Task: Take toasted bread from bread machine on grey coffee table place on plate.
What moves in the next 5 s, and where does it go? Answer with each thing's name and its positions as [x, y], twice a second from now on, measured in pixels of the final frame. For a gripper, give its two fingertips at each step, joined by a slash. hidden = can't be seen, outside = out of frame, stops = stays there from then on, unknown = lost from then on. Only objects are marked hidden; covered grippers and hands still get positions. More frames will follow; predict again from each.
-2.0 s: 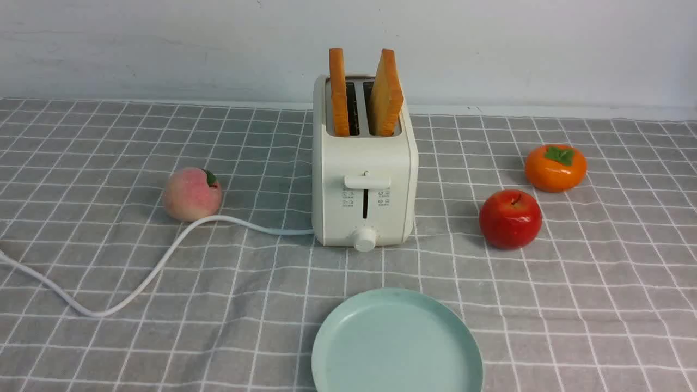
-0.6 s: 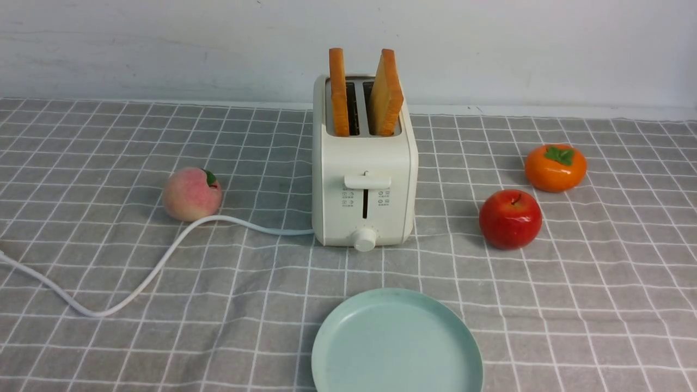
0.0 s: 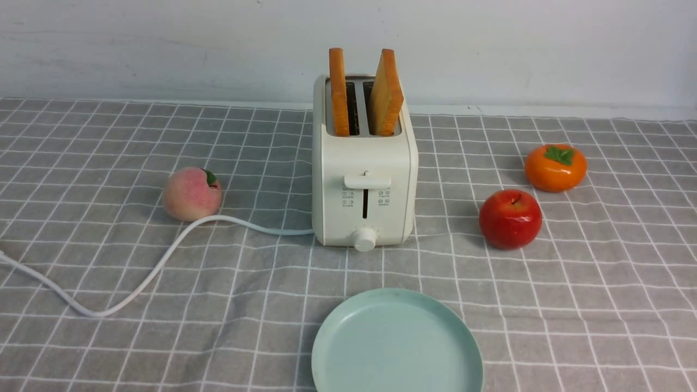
toasted bread slice: [386, 98] [386, 98] [386, 98] [386, 98] [386, 96] [449, 64] [461, 180] [387, 340] [387, 344] [386, 353] [386, 355]
pale green plate: [397, 355] [397, 355] [397, 355] [397, 355] [397, 355] [397, 355] [394, 356] [384, 357] stops
robot's left gripper: outside outside [77, 342]/[77, 342] [84, 353]/[84, 353] [83, 353]/[83, 353] [82, 354]/[82, 354] [83, 373]/[83, 373] [93, 370]/[93, 370] [98, 312]/[98, 312] [125, 137]/[125, 137] [296, 83]/[298, 83]
robot's right gripper: outside outside [571, 193]/[582, 195] [407, 118]/[440, 119] [383, 94]/[394, 95] outside [467, 267]/[473, 265] [409, 327]/[415, 327] [428, 306]/[458, 294] outside outside

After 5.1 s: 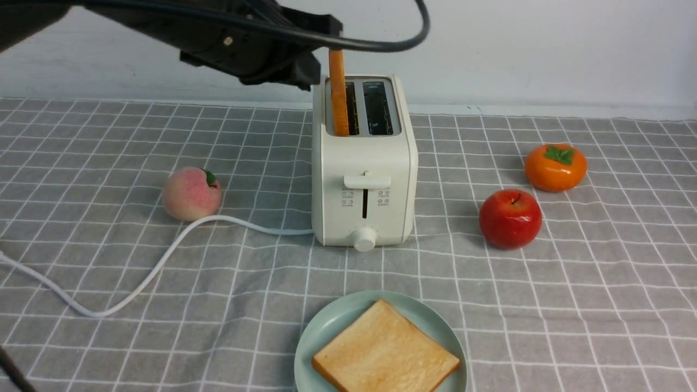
toasted bread slice: [339, 97] [339, 97] [342, 81] [335, 225] [361, 314] [370, 339] [353, 345] stops
robot's left gripper: [308, 77]/[315, 76] [329, 80]/[372, 78] [342, 65]/[351, 64] [287, 119]/[299, 118] [359, 293]/[369, 291] [344, 322]/[370, 318] [261, 239]/[278, 242] [56, 198]/[56, 198] [33, 320]/[33, 320] outside outside

